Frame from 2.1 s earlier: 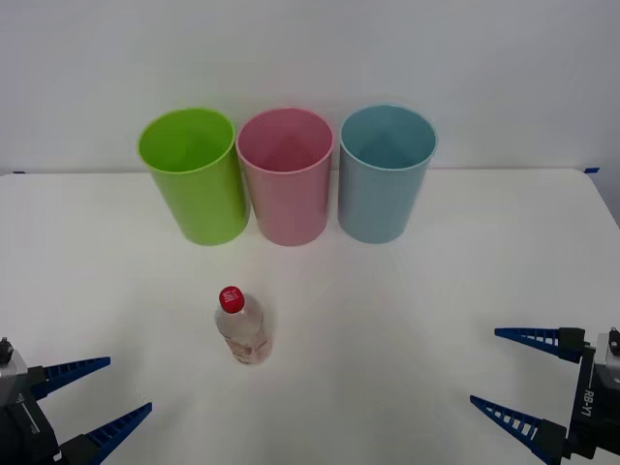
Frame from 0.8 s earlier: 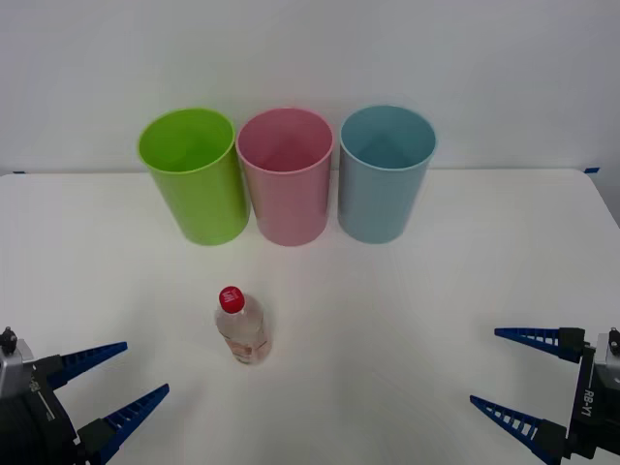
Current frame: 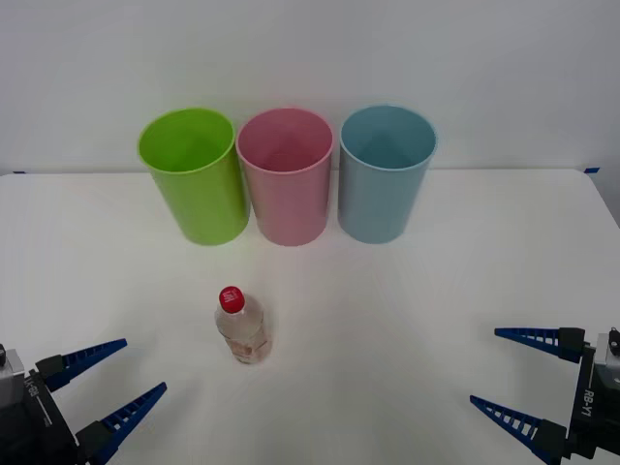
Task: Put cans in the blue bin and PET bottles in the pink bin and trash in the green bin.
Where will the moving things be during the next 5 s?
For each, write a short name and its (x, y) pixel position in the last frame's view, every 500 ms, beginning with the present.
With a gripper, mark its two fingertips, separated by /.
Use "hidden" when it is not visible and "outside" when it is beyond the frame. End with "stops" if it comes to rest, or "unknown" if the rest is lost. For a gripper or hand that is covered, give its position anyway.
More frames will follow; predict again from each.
clear plastic bottle with red cap: (243, 327) (243, 327) (243, 327) (243, 327) (243, 327) (243, 327) (243, 327) (246, 323) (248, 318) stops
robot's left gripper: (161, 387)/(125, 345) (164, 383)/(129, 341) (177, 392)/(140, 346) (198, 387)/(161, 337) (220, 376)/(182, 328) (226, 373)/(190, 325) (240, 358)/(203, 313) (250, 351)/(214, 306) (246, 346)/(220, 313) (233, 331)/(230, 328) (231, 330)/(230, 329)

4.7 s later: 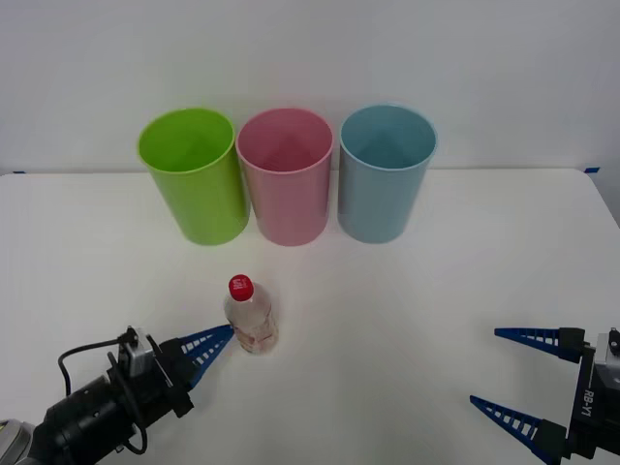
robot's left gripper: (231, 330)/(230, 329) (230, 329)/(229, 328) (229, 328)/(228, 328) (235, 335)/(223, 320) (248, 350)/(211, 306) (248, 350)/(212, 307) (255, 346)/(218, 302) (261, 337)/(225, 293) (271, 333)/(236, 288) (281, 331)/(247, 286) (293, 333)/(258, 287)

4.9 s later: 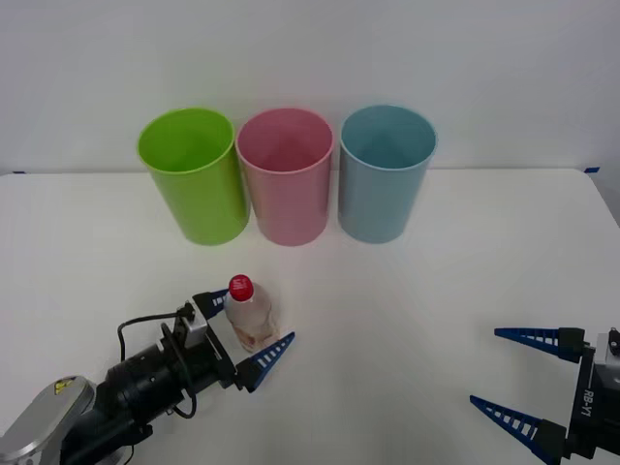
clear plastic bottle with red cap: (251, 317) (251, 317) (253, 317) (253, 316) (247, 309) (237, 290) (226, 271) (220, 251) (209, 224) (196, 191) (190, 160)
robot's left gripper: (292, 333)/(258, 288) (293, 333)/(259, 288) (282, 320)/(266, 299) (277, 316)/(269, 305) (267, 306)/(258, 295) (251, 286)/(242, 276) (245, 268)/(235, 258) (246, 246)/(236, 236) (235, 219)/(224, 209) (225, 184)/(213, 175) (221, 152)/(208, 142)

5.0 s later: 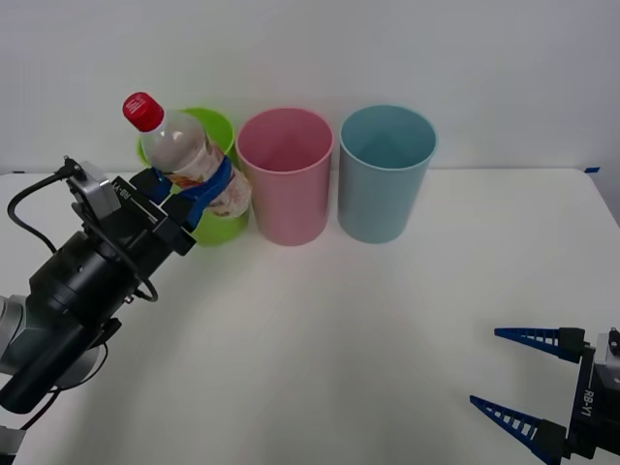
clear plastic bottle with red cap: (190, 160) (206, 121) (219, 90) (241, 76) (262, 63) (276, 58) (280, 57) (283, 110) (285, 189) (278, 181) (277, 179)
robot's left gripper: (221, 152)/(208, 142) (237, 116)/(223, 107) (249, 84)/(234, 77) (271, 62)/(256, 56) (286, 53)/(271, 47) (298, 51)/(284, 45) (302, 50)/(287, 44) (320, 56)/(272, 37) (324, 57)/(268, 36) (323, 55)/(268, 35) (314, 60)/(260, 41)

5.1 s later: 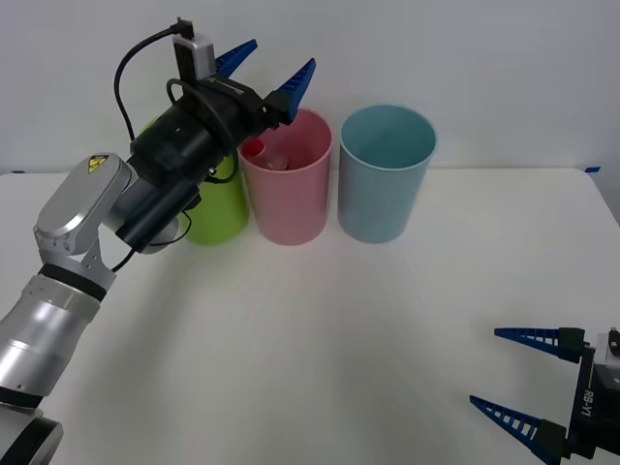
robot's left gripper: (312, 61)/(258, 42) (293, 76)/(241, 56) (263, 96)/(212, 74) (222, 132)/(174, 105) (182, 193)/(133, 159) (165, 254)/(119, 215) (152, 307)/(112, 262) (134, 353)/(99, 302) (118, 373)/(82, 317) (109, 390)/(73, 336) (111, 401)/(75, 345)

